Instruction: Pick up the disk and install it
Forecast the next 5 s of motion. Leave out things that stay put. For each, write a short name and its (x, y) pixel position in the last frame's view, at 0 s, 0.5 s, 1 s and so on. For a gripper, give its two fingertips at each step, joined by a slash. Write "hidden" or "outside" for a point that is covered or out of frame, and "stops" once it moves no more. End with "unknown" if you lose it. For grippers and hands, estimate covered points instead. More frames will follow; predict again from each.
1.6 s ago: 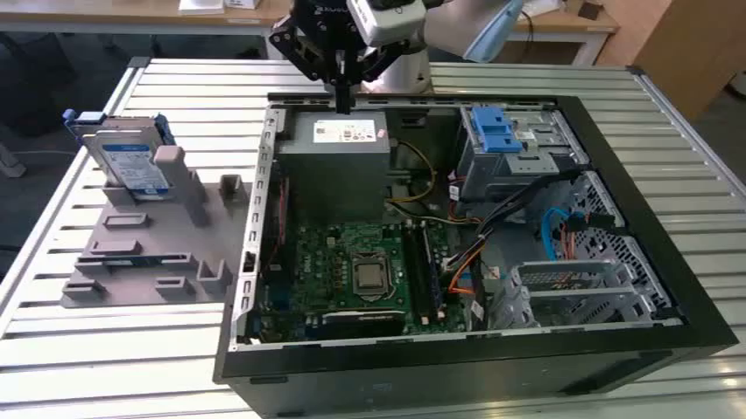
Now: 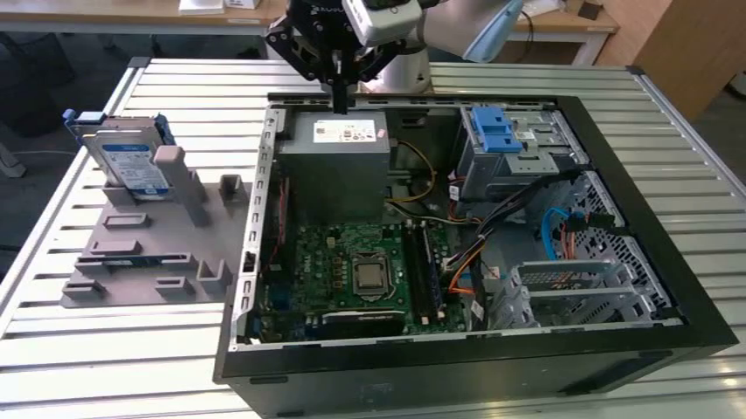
gripper: (344, 111)/(343, 111) (341, 111)/(340, 111) (337, 111)/(336, 111) (331, 111)/(330, 111) (324, 110)/(324, 110) (317, 108)/(317, 108) (310, 107)/(309, 107) (302, 107)/(301, 107) (294, 106)/(294, 106) (286, 105)/(286, 105) (278, 105)/(277, 105)

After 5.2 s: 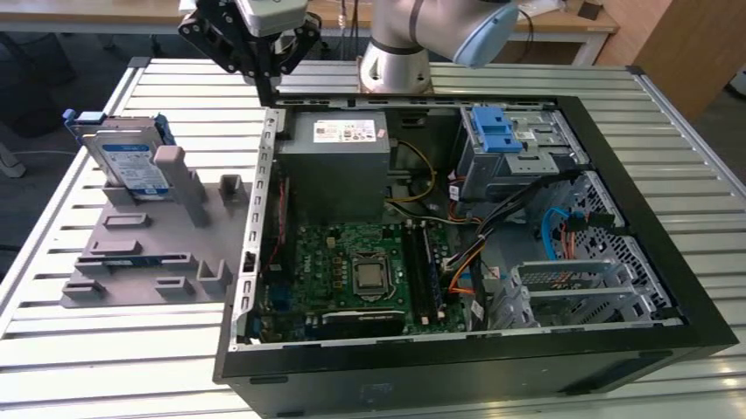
gripper: (274, 105)/(274, 104) (266, 104)/(265, 104) (258, 103)/(258, 103) (252, 101)/(252, 101) (247, 99)/(246, 99) (240, 97)/(240, 97) (233, 96)/(233, 96) (226, 95)/(225, 95) (219, 94)/(219, 94) (210, 94)/(210, 94) (202, 93)/(201, 93)

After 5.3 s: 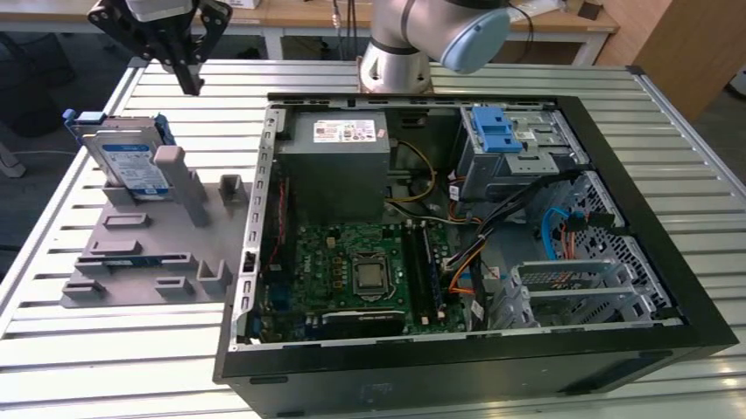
gripper: (197, 93)/(196, 93) (188, 93)/(187, 93) (180, 93)/(179, 92) (172, 92)/(171, 92) (165, 92)/(164, 92) (158, 92)/(158, 92) (151, 92)/(151, 92) (145, 93)/(145, 93) (139, 95)/(138, 95) (134, 98)/(133, 98) (124, 99)/(124, 99)

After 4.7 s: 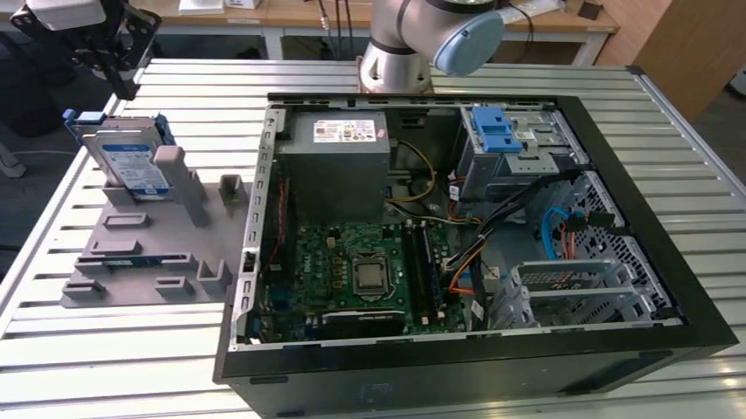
gripper: (131, 98)/(131, 98) (120, 100)/(119, 100) (110, 101)/(110, 101) (101, 102)/(100, 102) (93, 102)/(93, 102) (89, 103)/(89, 102) (85, 103)/(85, 103) stops

